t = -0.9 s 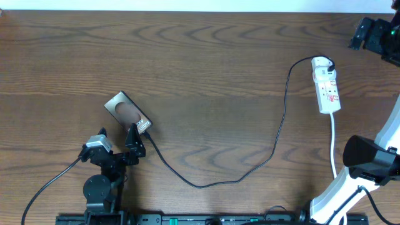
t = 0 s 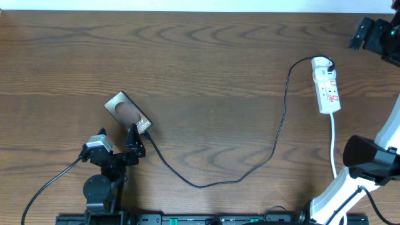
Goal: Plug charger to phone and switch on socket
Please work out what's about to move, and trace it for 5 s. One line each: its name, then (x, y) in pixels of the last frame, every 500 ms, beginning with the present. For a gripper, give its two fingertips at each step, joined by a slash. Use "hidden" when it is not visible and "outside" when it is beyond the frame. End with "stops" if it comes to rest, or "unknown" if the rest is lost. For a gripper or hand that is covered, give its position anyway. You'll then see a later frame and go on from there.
robot's right gripper: (352, 43)/(389, 58) (352, 43)/(389, 58) (352, 43)/(389, 58) (369, 14)/outside (308, 52)/(342, 60) (301, 99)/(334, 104) (294, 124)/(325, 127) (293, 128)/(328, 127) stops

